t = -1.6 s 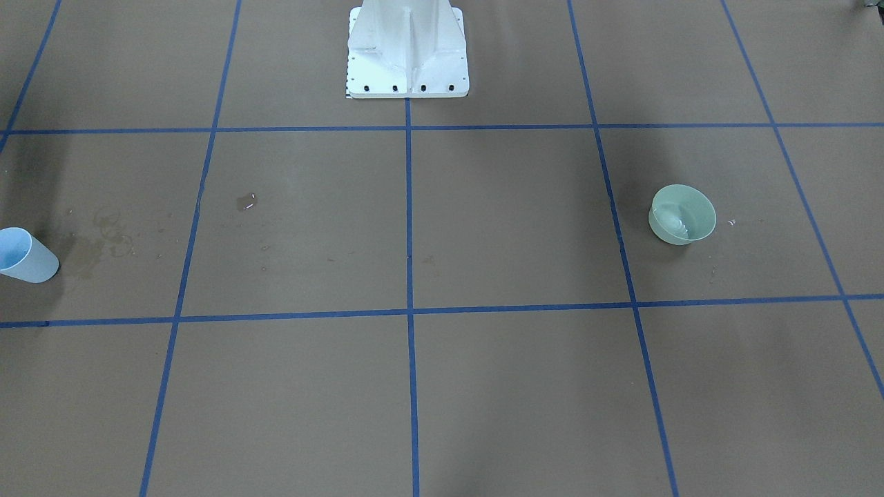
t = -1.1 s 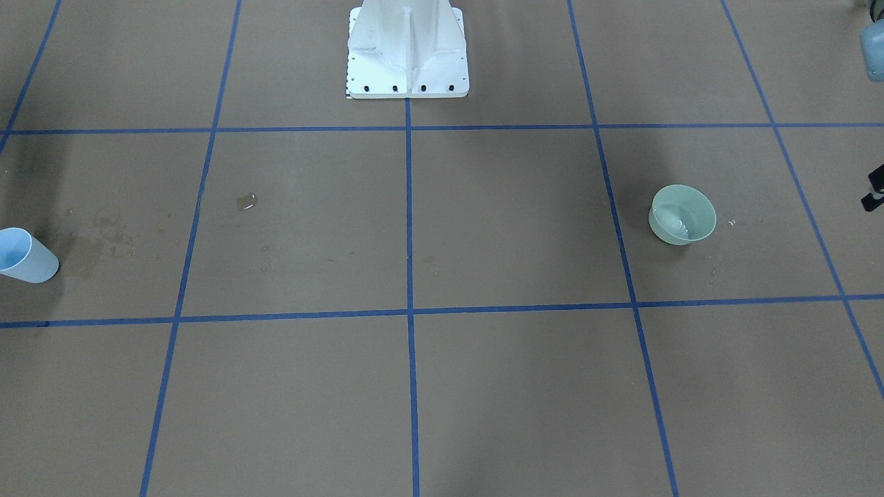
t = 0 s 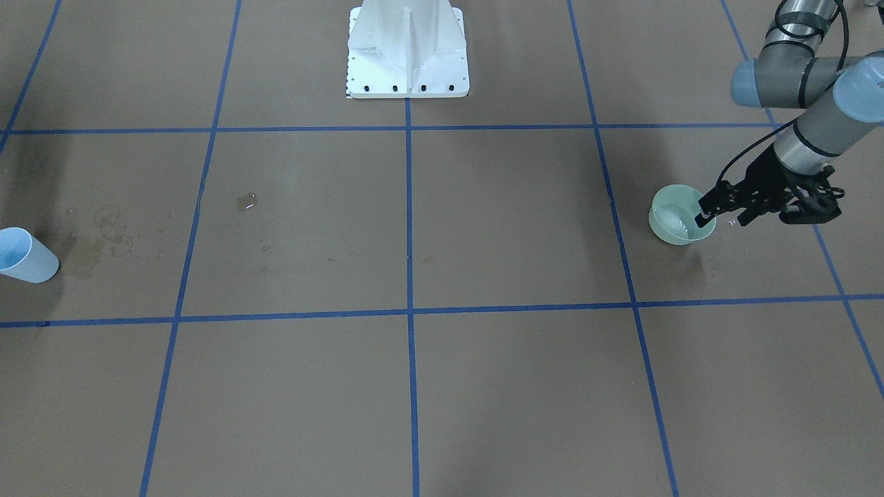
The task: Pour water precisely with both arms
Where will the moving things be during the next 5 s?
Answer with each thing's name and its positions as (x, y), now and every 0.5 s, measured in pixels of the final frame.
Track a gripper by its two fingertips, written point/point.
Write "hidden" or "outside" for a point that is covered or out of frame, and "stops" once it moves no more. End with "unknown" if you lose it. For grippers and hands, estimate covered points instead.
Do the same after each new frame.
pale green bowl: (682, 215) (682, 215) (682, 215) (682, 204) (682, 190) (620, 196) (519, 206) (448, 219) (431, 231) (415, 243) (412, 246)
robot's left gripper: (738, 222)/(698, 223) (731, 217)/(692, 217) (718, 214)/(681, 214) (695, 212)/(689, 212) (700, 194)/(699, 194) (658, 193)/(657, 193) (538, 199)/(537, 200) (453, 226)/(452, 227) (445, 236)/(443, 236) (441, 236)/(430, 239) (471, 227)/(425, 241)

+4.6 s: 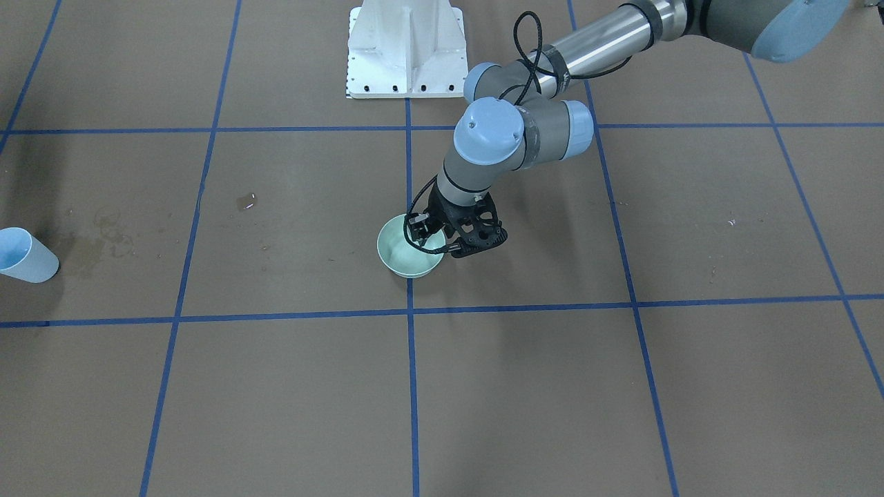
robot's left gripper: (445, 234)/(424, 240) (482, 224)/(435, 238) (510, 207)/(460, 222) (520, 203)/(470, 218) (522, 203)/(473, 218) (526, 205)/(478, 221) stops
robot's right gripper: outside outside outside outside (21, 194)/outside (38, 204)/outside (47, 220)/outside (58, 233)/(8, 218) (69, 245)/(18, 231) (69, 248)/(17, 235) (51, 255)/outside

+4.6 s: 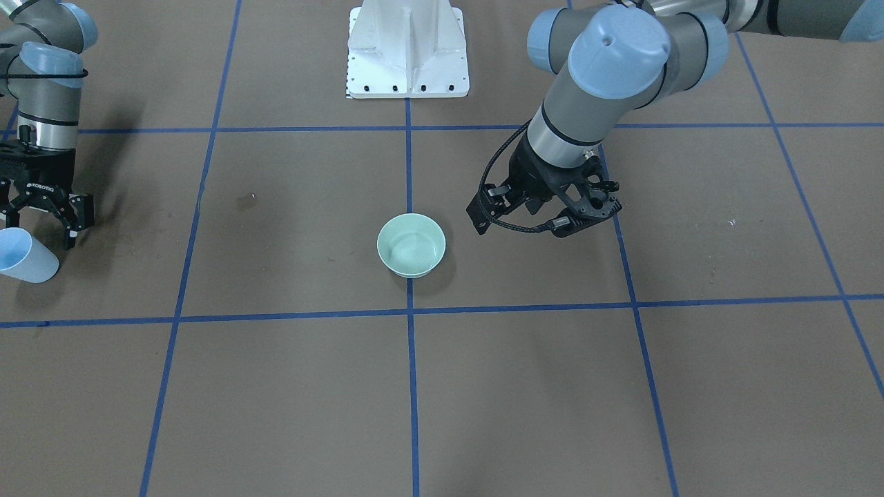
light blue cup: (25, 255) (25, 255) (25, 256) (22, 257) (21, 261) (27, 274) (33, 287) (107, 278) (248, 245) (320, 224) (345, 210)
robot's left gripper: (528, 210)/(481, 227) (528, 210)/(480, 227) (528, 210)/(481, 227) (528, 210)/(481, 227) (528, 210)/(480, 227) (526, 208)/(479, 225) (531, 208)/(481, 222) (567, 221)/(516, 232) (639, 235)/(587, 239) (672, 241)/(620, 243) (678, 244)/(625, 247)
robot's right gripper: (66, 249)/(13, 236) (49, 258)/outside (48, 262)/outside (48, 272)/outside (43, 278)/outside (19, 286)/outside (34, 304)/outside (127, 299)/(68, 315) (288, 260)/(241, 284) (363, 225)/(325, 249) (369, 211)/(337, 234)

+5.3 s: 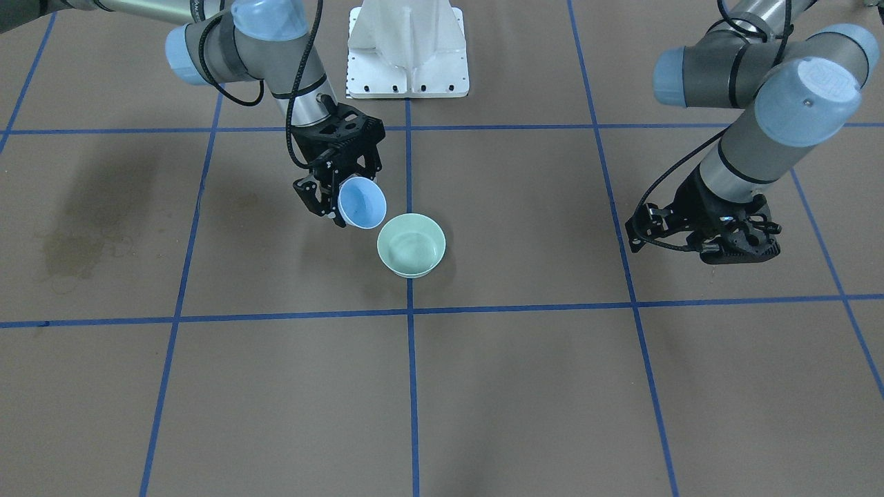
light blue cup: (359, 202) (371, 203) (383, 205) (382, 202) (379, 197) (375, 193) (380, 193) (352, 205) (291, 229) (226, 252) (104, 262)
robot's left gripper: (686, 245)/(634, 246) (699, 245)/(646, 245) (705, 246)/(652, 247) (707, 247)/(653, 247) (707, 246)/(653, 247) (706, 246)/(653, 247) (706, 246)/(653, 247) (706, 246)/(653, 247) (702, 245)/(650, 248) (698, 243)/(646, 248) (695, 242)/(644, 248)
robot's right gripper: (373, 202)/(344, 226) (380, 196)/(354, 220) (388, 199)/(363, 222) (388, 191)/(365, 215) (385, 190)/(362, 213) (381, 185)/(359, 208) (382, 186)/(360, 209) (394, 193)/(371, 216) (368, 206)/(335, 228) (256, 257)/(205, 267) (117, 287)/(58, 282)

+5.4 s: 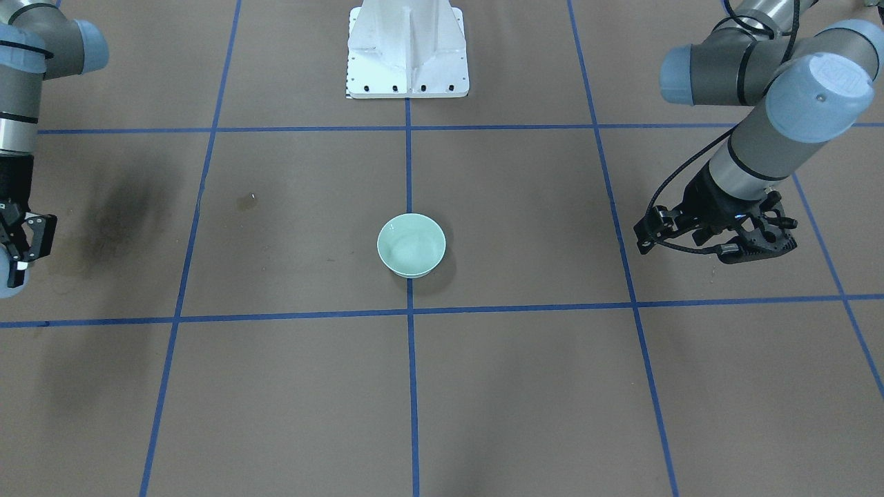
light blue cup: (1, 271) hidden hidden hidden (0, 261) (0, 258) (0, 254) stops
robot's right gripper: (13, 287)/outside outside outside outside outside outside (2, 262)/outside (5, 259)/outside (6, 259)/outside (11, 256)/outside (7, 251)/outside

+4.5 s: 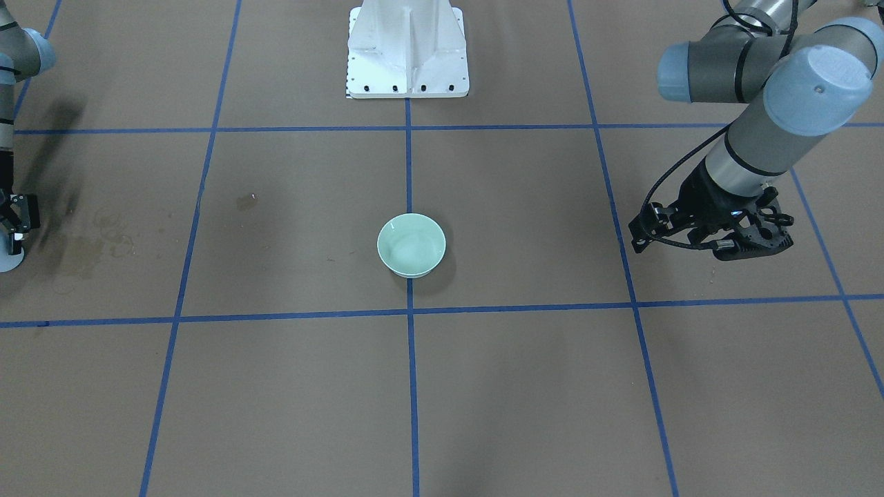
robot's left gripper: (688, 241)/(637, 247) (688, 241)/(637, 247) (688, 241)/(636, 247) (688, 241)/(636, 246) (688, 240)/(636, 245) (688, 240)/(636, 245) (688, 240)/(636, 245) (681, 241)/(629, 246) (614, 234)/(564, 241) (541, 218)/(492, 224) (487, 222)/(439, 226)
robot's right gripper: (11, 256)/outside (8, 252)/outside outside outside (5, 234)/outside (1, 222)/outside outside outside outside outside outside

